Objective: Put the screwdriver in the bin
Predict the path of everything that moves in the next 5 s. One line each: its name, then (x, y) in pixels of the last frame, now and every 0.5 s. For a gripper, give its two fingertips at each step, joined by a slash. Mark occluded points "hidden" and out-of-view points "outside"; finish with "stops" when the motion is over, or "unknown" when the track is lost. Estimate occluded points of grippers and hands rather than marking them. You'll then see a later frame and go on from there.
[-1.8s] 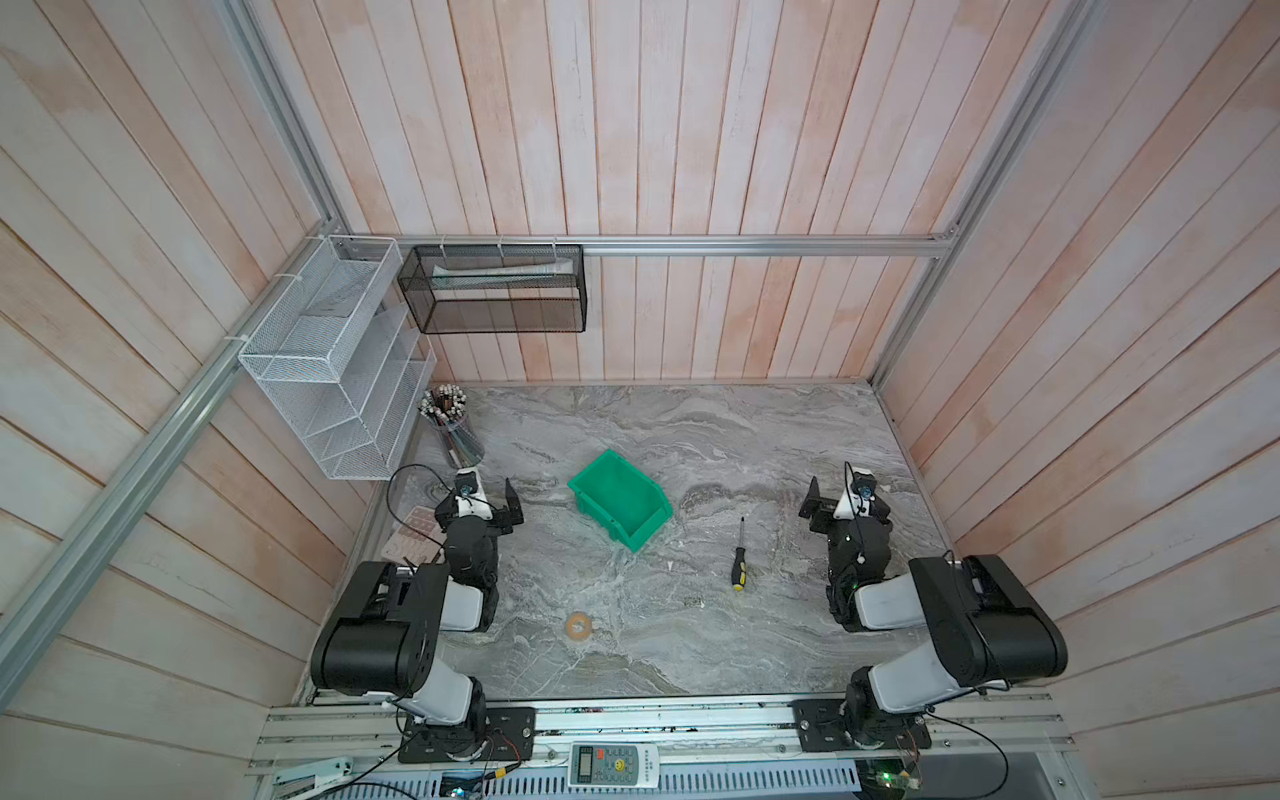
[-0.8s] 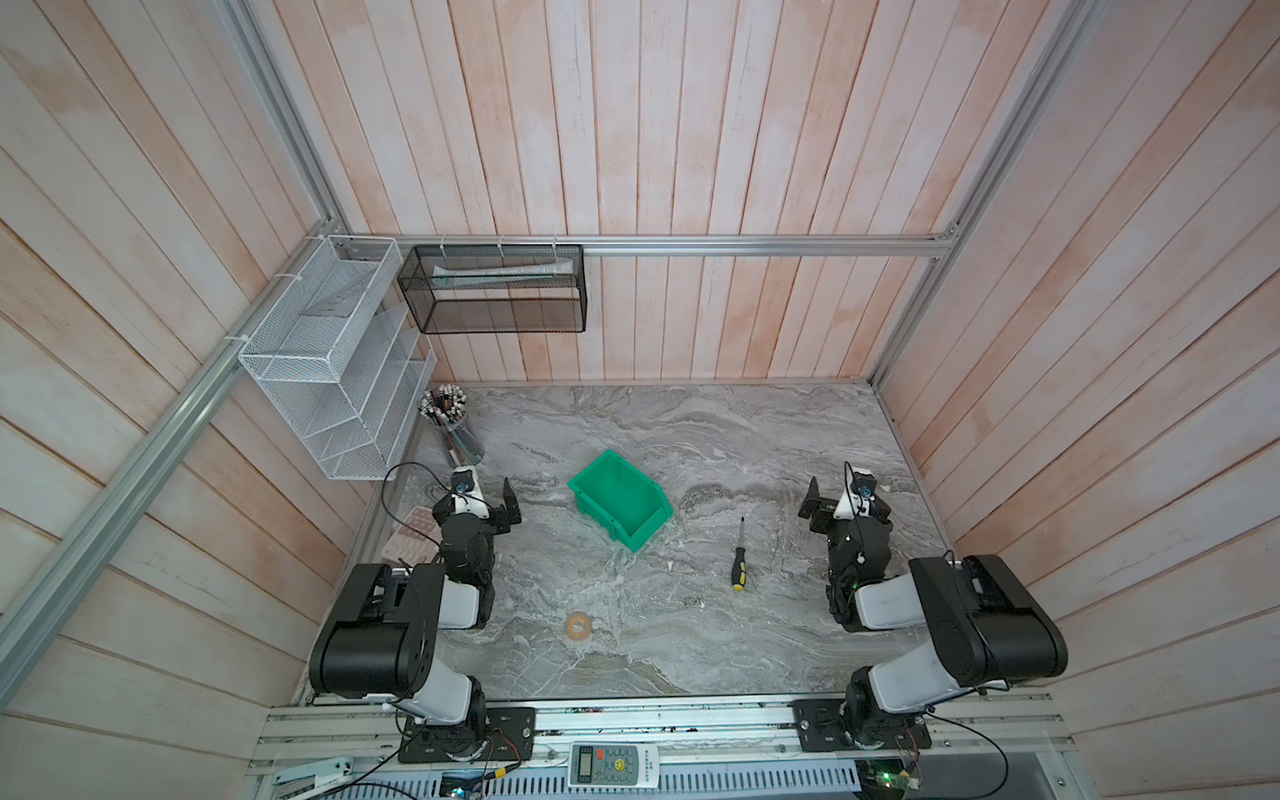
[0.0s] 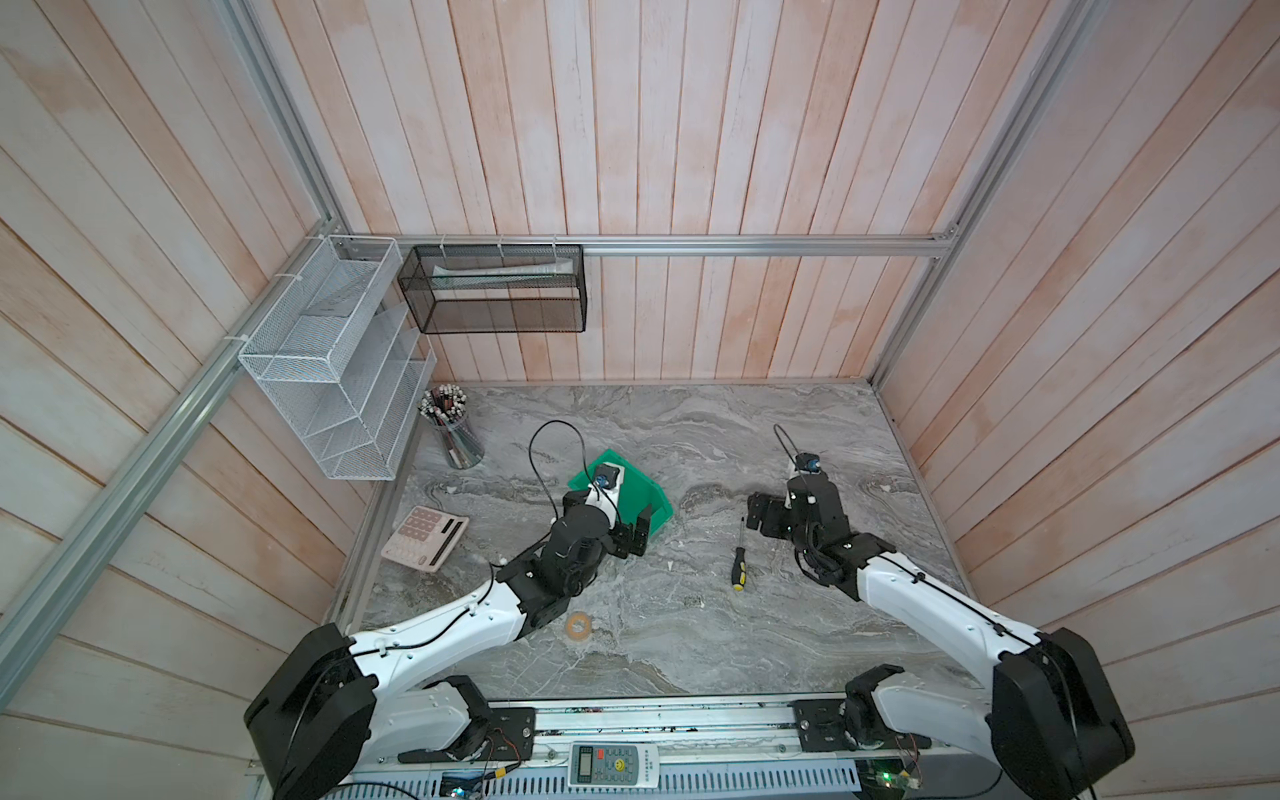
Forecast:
black and yellow screwdriver: (740, 558) (740, 558) hidden hidden (706, 484) (666, 482) (631, 500) (624, 496) stops
left gripper: (600, 504)/(652, 502) (601, 537)/(649, 535) (605, 550)/(651, 548) (603, 529)/(650, 529) (591, 506)/(639, 510) (562, 498)/(598, 494) (569, 510)/(598, 512) stops
right gripper: (748, 496)/(776, 500) (730, 553)/(751, 540) (726, 569)/(744, 560) (724, 554)/(739, 548) (702, 501)/(716, 496) (660, 488)/(674, 484) (628, 504)/(641, 500) (620, 500)/(632, 496) (616, 498)/(630, 494) stops

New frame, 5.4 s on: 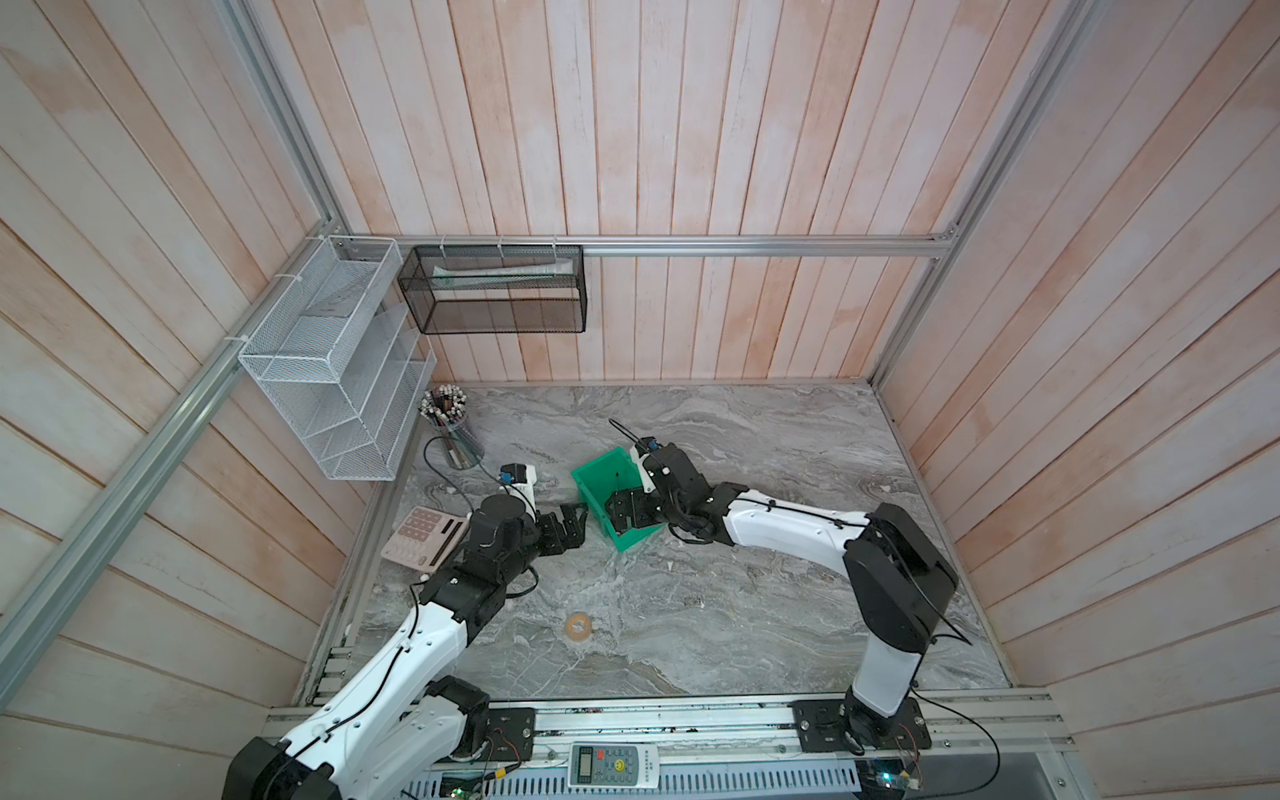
left gripper: (560, 504)/(588, 504) (515, 475)/(548, 468) (452, 488)/(497, 479) (433, 504)/(481, 488) (438, 493)/(490, 476) (451, 490)/(505, 483) stops
right gripper: (606, 498)/(632, 492) (723, 456)/(754, 462) (834, 475)/(874, 491) (838, 487)/(889, 506) (816, 490)/(875, 503) (804, 502)/(866, 508) (822, 491)/(881, 502) (827, 475)/(881, 484) stops

